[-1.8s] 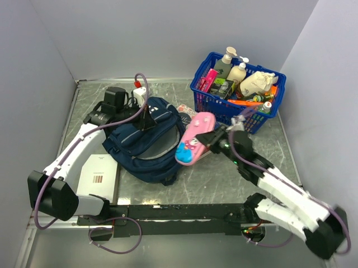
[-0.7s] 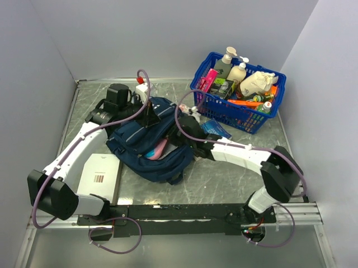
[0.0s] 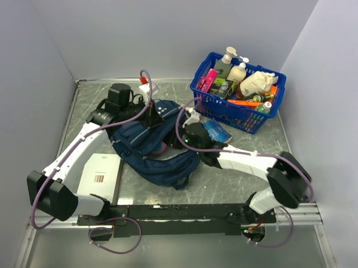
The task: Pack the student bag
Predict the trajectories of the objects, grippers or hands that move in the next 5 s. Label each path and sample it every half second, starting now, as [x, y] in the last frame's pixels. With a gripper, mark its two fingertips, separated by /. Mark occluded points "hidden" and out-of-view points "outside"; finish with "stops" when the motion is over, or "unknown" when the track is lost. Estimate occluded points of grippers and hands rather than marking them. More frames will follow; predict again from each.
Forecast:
pink pencil case: [154, 141] [156, 140] hidden hidden [150, 119] hidden hidden hidden hidden hidden hidden
navy backpack: [155, 143] [156, 143] [159, 142] [162, 137] [154, 128] [150, 126] [149, 128] [148, 130] [146, 129] [146, 132] [153, 136]
robot's left gripper: [164, 121]/[164, 121] [164, 121]/[164, 121] [179, 127]/[179, 127] [185, 114]/[185, 114] [168, 104]/[168, 104] [151, 108]/[151, 108] [160, 107]/[160, 107] [161, 106]/[161, 106] [154, 103]/[154, 103] [153, 106]/[153, 106] [173, 112]/[173, 112]
robot's right gripper: [161, 137]/[164, 138] [160, 134]/[163, 134] [165, 156]/[175, 150] [162, 167]/[175, 160] [147, 161]/[160, 154] [147, 156]/[161, 150] [148, 156]/[160, 152] [146, 154]/[156, 151] [154, 153]/[162, 151] [162, 153]/[171, 151] [163, 161]/[174, 157]

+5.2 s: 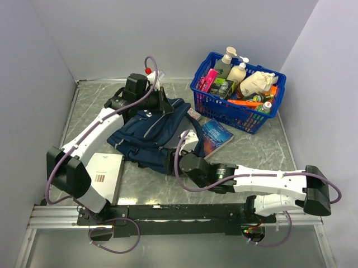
robot's left gripper: [174, 110]/[174, 110] [177, 110]/[177, 110] [177, 109]/[177, 109] [177, 109]/[177, 109] [177, 108]/[177, 108] [177, 108]/[177, 108] [177, 108]/[178, 108] [150, 112]/[153, 115] [144, 146]/[143, 158] [150, 138]/[149, 154] [153, 142]/[153, 145]
robot's right gripper: [162, 160]/[174, 156] [152, 160]/[165, 156] [151, 150]/[161, 148] [151, 151]/[161, 149] [155, 152]/[164, 152] [158, 150]/[164, 151] [162, 147]/[162, 147] [166, 150]/[166, 150] stops

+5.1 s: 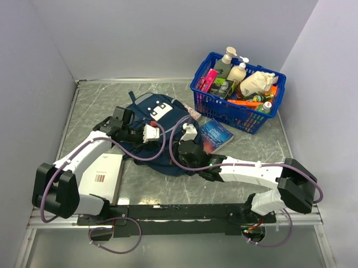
navy backpack: [157, 135] [157, 134] [158, 136] [159, 138] [160, 140] [160, 141] [163, 144] [163, 145] [158, 147] [155, 148] [154, 148]
white book: [100, 178] [100, 178] [100, 178] [100, 179] [100, 179] [100, 179] [101, 179] [99, 179] [94, 180] stops
robot's left gripper: [153, 143]/[153, 144] [157, 139]/[157, 139] [159, 143]/[159, 143] [164, 149]/[164, 149] [165, 150]/[165, 150] [164, 150]/[164, 151] [164, 152]/[164, 153] [158, 153]/[158, 154] [142, 152]/[140, 160] [161, 142]/[162, 163] [170, 148]/[179, 164]
robot's right gripper: [166, 152]/[166, 152] [163, 147]/[171, 148] [164, 159]/[172, 159] [170, 158]/[178, 158] [172, 155]/[177, 155] [175, 156]/[175, 156] [186, 160]/[186, 160] [202, 156]/[202, 156] [195, 158]/[195, 158] [194, 163]/[194, 163] [193, 164]/[193, 164]

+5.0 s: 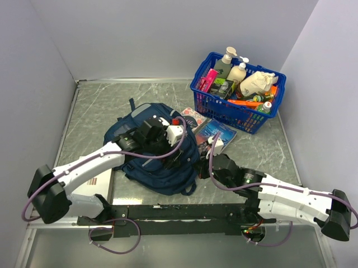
navy backpack: [154, 148] [154, 149] [157, 150] [158, 153] [159, 154] [162, 154] [164, 156] [167, 168] [163, 166] [154, 152] [156, 157]
robot's left gripper: [170, 148]/[179, 164] [178, 155]/[179, 156] [182, 160]/[182, 160] [181, 165]/[181, 165] [180, 167]/[180, 167] [182, 166]/[182, 166] [187, 170]/[187, 170] [188, 179]/[185, 187] [178, 184]/[178, 184] [165, 162]/[165, 162] [164, 168]/[164, 168]
robot's right gripper: [193, 164]/[193, 164] [194, 165]/[194, 165] [201, 161]/[201, 161] [204, 152]/[204, 152] [202, 150]/[202, 150] [209, 142]/[209, 142] [206, 143]/[206, 143] [216, 124]/[216, 124] [211, 147]/[216, 148] [204, 155]/[208, 155] [197, 149]/[203, 146]

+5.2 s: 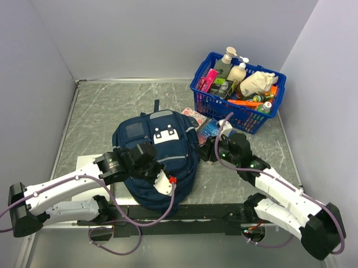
robot's left gripper: [164, 171]/[164, 171] [166, 168]/[166, 168] [165, 162]/[165, 162] [164, 161]/[164, 161] [160, 159]/[160, 159] [154, 160]/[154, 160] [153, 162]/[153, 162] [152, 162]/[152, 162] [163, 154]/[161, 171] [171, 175]/[171, 180] [172, 168]/[173, 179]
robot's right gripper: [195, 151]/[202, 149] [192, 161]/[199, 162] [194, 161]/[199, 163] [191, 162]/[196, 164] [194, 157]/[198, 152] [183, 169]/[185, 160] [181, 174]/[182, 165] [180, 168]/[180, 168] [182, 166]/[182, 166] [180, 170]/[180, 170] [180, 173]/[180, 173]

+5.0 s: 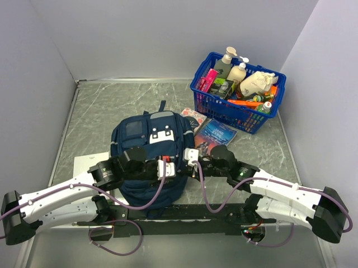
navy backpack: [152, 159] [151, 159] [151, 159] [150, 158] [150, 156] [149, 152] [147, 154] [147, 154] [147, 154] [148, 153] [150, 151]
robot's left gripper: [172, 168]/[173, 179] [172, 171]/[173, 181] [171, 174]/[171, 174] [170, 173]/[170, 173] [167, 174]/[167, 174] [159, 160]/[159, 160] [156, 162]/[156, 162] [156, 159]/[156, 159] [156, 158]/[156, 158] [156, 157]/[156, 157] [165, 155]/[165, 155]
robot's right gripper: [180, 172]/[180, 172] [177, 175]/[177, 175] [178, 173]/[178, 173] [182, 159]/[182, 159] [181, 146]/[182, 144] [187, 148]/[191, 143] [184, 157]/[190, 147] [181, 163]/[187, 153] [178, 161]/[181, 156] [178, 158]/[179, 156] [177, 169]/[178, 167]

